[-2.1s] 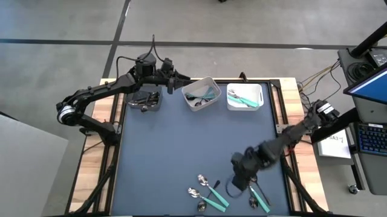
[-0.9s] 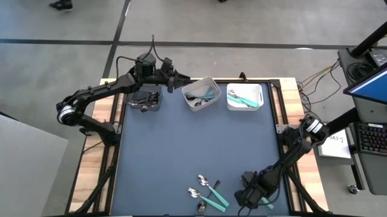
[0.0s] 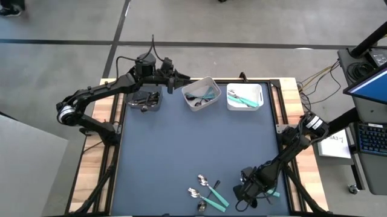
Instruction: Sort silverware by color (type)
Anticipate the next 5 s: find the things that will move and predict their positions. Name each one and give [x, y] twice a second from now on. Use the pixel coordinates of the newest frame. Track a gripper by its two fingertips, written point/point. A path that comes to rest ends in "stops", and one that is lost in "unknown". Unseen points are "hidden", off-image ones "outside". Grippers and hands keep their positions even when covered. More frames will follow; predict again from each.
black spoon: [252, 195] [250, 191] [238, 162] [227, 135] [217, 116] [208, 98] [204, 88] [202, 85] [201, 84] [202, 84] [197, 82]
spoon with mint handle: [261, 188] hidden hidden [257, 179] stops
robot's left gripper: [190, 78]/[191, 81] [190, 79]/[191, 81] [195, 99]/[194, 103] [192, 127]/[190, 129] [195, 101]/[195, 104] [198, 87]/[199, 91] [198, 78]/[200, 82] [200, 74]/[201, 78] [200, 73]/[201, 76] [200, 72]/[200, 72] [197, 71]/[197, 71]
robot's right gripper: [249, 190]/[251, 189] [247, 191]/[247, 191] [234, 163]/[234, 163] [228, 140]/[228, 140] [212, 123]/[212, 123] [209, 101]/[209, 101] [206, 87]/[206, 86] [204, 83]/[204, 83] [203, 81]/[203, 81] [202, 78]/[202, 78] [200, 81]/[202, 78]

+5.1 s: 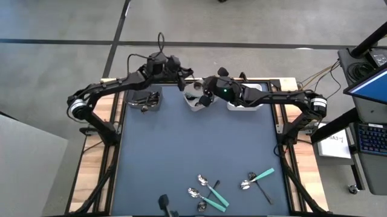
black spoon: [195, 81] [171, 86] [148, 90] [142, 94] [142, 96] hidden hidden hidden hidden hidden hidden
spoon with mint handle: [257, 179] [257, 179] [257, 179] [257, 179] [257, 179] [257, 179] [257, 179] [256, 179] [255, 179] [254, 179] [249, 141]
robot's left gripper: [193, 71]/[193, 71] [165, 67]/[165, 67] [148, 76]/[148, 76] [140, 83]/[141, 84] [158, 98]/[159, 100] [173, 110]/[172, 112] [177, 113]/[177, 115] [184, 108]/[185, 110] stops
robot's right gripper: [200, 82]/[203, 79] [214, 92]/[217, 89] [215, 93]/[217, 90] [222, 103]/[225, 101] [236, 135]/[238, 132] [252, 164]/[251, 160] [256, 175]/[255, 171] [261, 179]/[260, 175] [261, 178]/[259, 175] [260, 183]/[259, 181] [244, 154]/[244, 152]

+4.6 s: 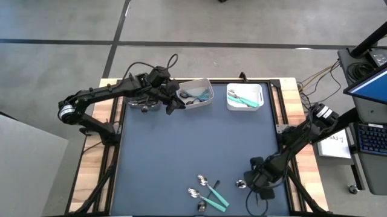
spoon with mint handle: [253, 179] [248, 132] [244, 100] [243, 95] stops
robot's left gripper: [185, 105]/[185, 107] [185, 104]/[186, 107] [187, 102]/[187, 105] [187, 102]/[187, 105] [183, 118]/[184, 120] [191, 153]/[191, 156] [205, 173]/[204, 177] [205, 179]/[204, 183] [211, 185]/[210, 189] [213, 187]/[211, 191] [207, 182]/[207, 185]
robot's right gripper: [259, 184]/[258, 183] [243, 141]/[243, 140] [250, 99]/[250, 97] [244, 98]/[245, 95] [243, 102]/[247, 99] [238, 117]/[240, 114] [241, 139]/[242, 135] [245, 152]/[246, 149] [247, 156]/[248, 153] stops

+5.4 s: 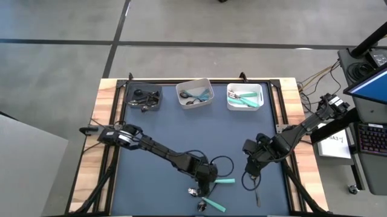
spoon with mint handle: [215, 181] [218, 166] [222, 130] [220, 113] [222, 104] [224, 99] [226, 99] [231, 95] [241, 88] [247, 84] [247, 86]
robot's left gripper: [207, 184]/[207, 184] [212, 170]/[212, 170] [216, 136]/[216, 136] [214, 119]/[214, 119] [215, 109]/[215, 109] [218, 106]/[218, 106] [218, 106]/[218, 106] [220, 109]/[220, 109] [217, 107]/[217, 108] stops
robot's right gripper: [248, 158]/[249, 155] [247, 154]/[248, 150] [231, 152]/[233, 149] [223, 125]/[225, 124] [224, 106]/[228, 105] [221, 99]/[226, 99] [223, 97]/[223, 97] [231, 93]/[231, 93] [237, 87]/[238, 87] [248, 81]/[249, 81] [252, 82]/[253, 81]

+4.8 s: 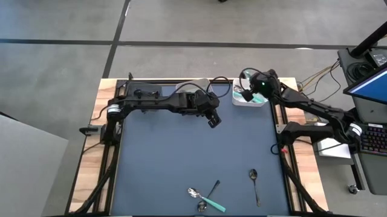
black spoon: [255, 185] [255, 185] [255, 185] [255, 185] [255, 185] [255, 185] hidden hidden hidden [249, 173] [243, 156]
robot's left gripper: [214, 108]/[215, 109] [214, 107]/[214, 108] [207, 110]/[208, 110] [201, 124]/[202, 125] [195, 144]/[195, 145] [194, 149]/[194, 150] [194, 150]/[194, 151] [195, 150]/[195, 151] [195, 150]/[195, 151] [201, 150]/[201, 151] [211, 132]/[211, 133]
robot's right gripper: [250, 80]/[251, 80] [250, 86]/[252, 83] [258, 101]/[263, 98] [253, 137]/[257, 134] [260, 169]/[264, 167] [250, 187]/[255, 185] [250, 188]/[255, 186] [256, 183]/[261, 181] [257, 183]/[257, 182] [250, 176]/[250, 176] [241, 149]/[241, 149]

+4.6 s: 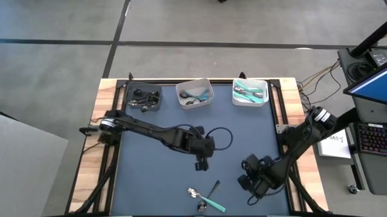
black spoon: [249, 173] [242, 152] [229, 130] [206, 110] [193, 100] [181, 90] [173, 87] [168, 90] [162, 95] stops
robot's left gripper: [207, 149]/[208, 150] [207, 128]/[207, 129] [166, 109]/[166, 110] [169, 115]/[169, 116] [167, 114]/[167, 115] [164, 104]/[164, 105] [166, 106]/[168, 108] [165, 102]/[167, 105] [164, 99]/[166, 102] [163, 97]/[166, 100] [165, 94]/[166, 95]
robot's right gripper: [248, 172]/[248, 171] [240, 145]/[240, 145] [235, 134]/[235, 134] [200, 103]/[200, 103] [182, 92]/[182, 92] [175, 87]/[176, 87] [174, 86]/[174, 86] [168, 88]/[168, 88] [163, 94]/[163, 94] stops

